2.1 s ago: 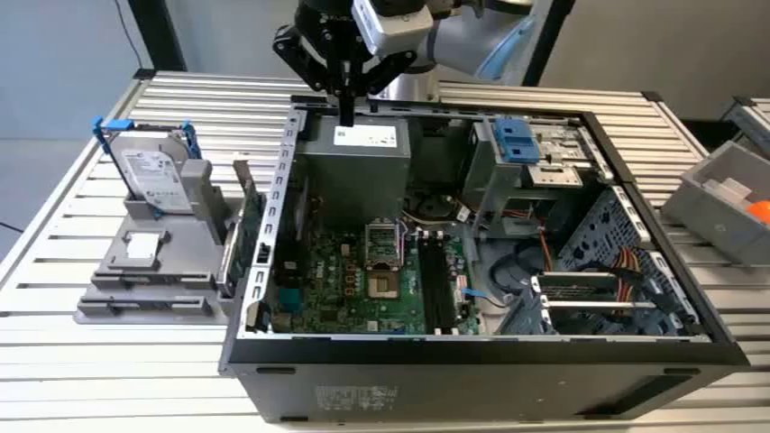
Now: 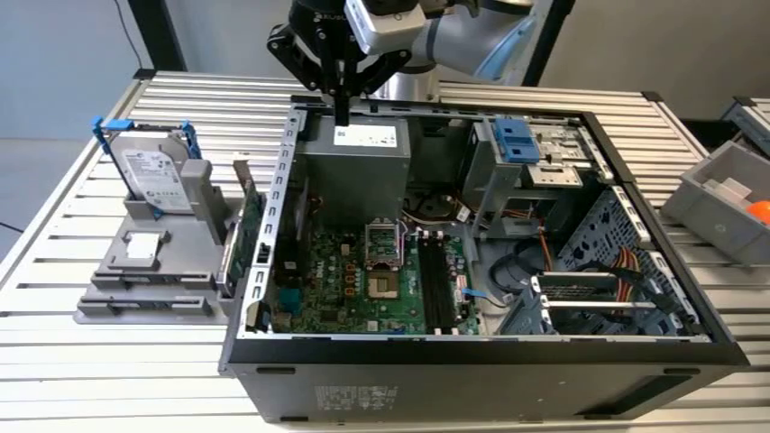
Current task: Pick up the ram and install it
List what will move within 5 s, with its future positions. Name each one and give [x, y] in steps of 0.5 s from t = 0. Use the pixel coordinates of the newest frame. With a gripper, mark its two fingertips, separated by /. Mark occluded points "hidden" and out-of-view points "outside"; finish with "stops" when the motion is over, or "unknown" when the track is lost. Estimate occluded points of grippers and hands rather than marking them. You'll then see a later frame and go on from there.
gripper: [344, 121]/[344, 121] [339, 120]/[339, 120] [334, 120]/[334, 120] [326, 120]/[326, 120] [319, 120]/[319, 120] [312, 119]/[312, 119] [305, 119]/[305, 119] [297, 119]/[297, 119] [292, 119]/[292, 119] [286, 119]/[286, 119] [280, 118]/[280, 118]

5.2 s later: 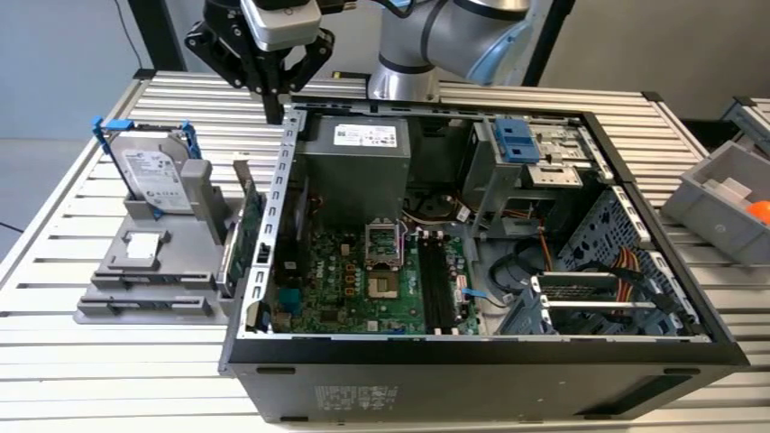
gripper: [278, 118]/[278, 118] [272, 118]/[272, 118] [265, 118]/[265, 118] [260, 118]/[260, 118] [255, 118]/[255, 118] [252, 117]/[252, 117] [250, 117]/[250, 117] [247, 117]/[247, 117] [242, 117]/[242, 117] [237, 117]/[237, 117] [232, 117]/[232, 117]

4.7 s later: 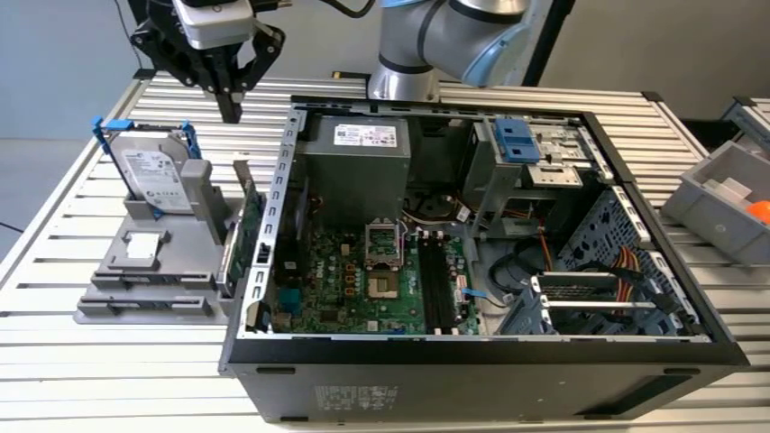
gripper: [235, 117]/[235, 117] [229, 117]/[229, 117] [222, 116]/[222, 116] [216, 116]/[216, 116] [210, 116]/[210, 116] [204, 116]/[204, 116] [200, 116]/[200, 116] [195, 115]/[194, 115] [189, 115]/[189, 115] [184, 115]/[184, 115] [179, 115]/[179, 115]

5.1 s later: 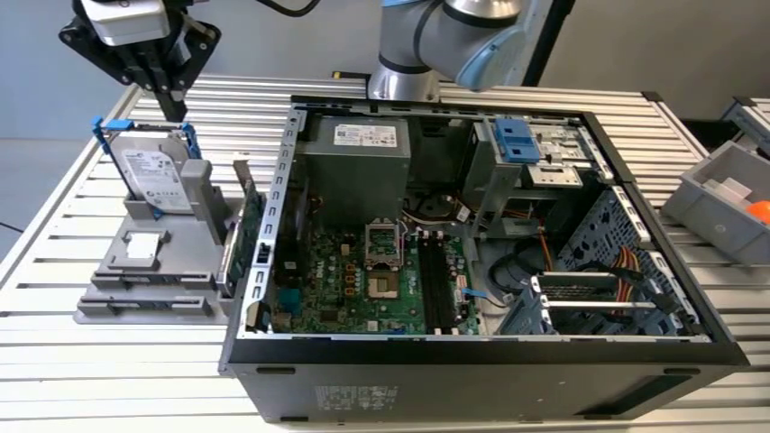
gripper: [178, 115]/[178, 115] [172, 115]/[172, 115] [167, 115]/[167, 115] [162, 114]/[162, 114] [157, 114]/[157, 114] [152, 114]/[152, 114] [148, 114]/[148, 114] [144, 114]/[144, 114] [141, 114]/[141, 114] [137, 113]/[137, 113] [134, 113]/[134, 113]

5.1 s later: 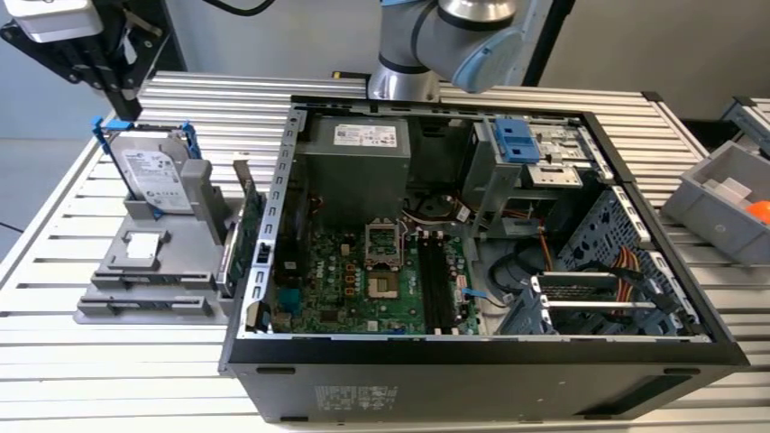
gripper: [133, 113]/[133, 113] [130, 113]/[130, 113] [127, 113]/[127, 113] [123, 113]/[123, 113] [118, 113]/[118, 113] [114, 113]/[114, 113] [114, 113]/[114, 113] [113, 115]/[113, 115] [111, 117]/[111, 117] [109, 120]/[109, 120] [107, 123]/[107, 123]

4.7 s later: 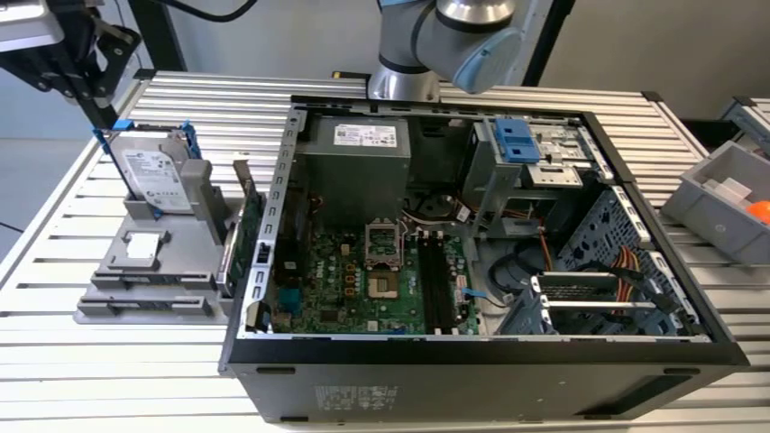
gripper: [108, 122]/[108, 122] [107, 124]/[107, 124] [105, 127]/[105, 127] [104, 129]/[104, 129] [103, 131]/[103, 131] [102, 132]/[102, 132] [101, 134]/[101, 134] [98, 138]/[98, 138] [95, 144]/[95, 144] [91, 149]/[91, 149] [87, 155]/[87, 155]

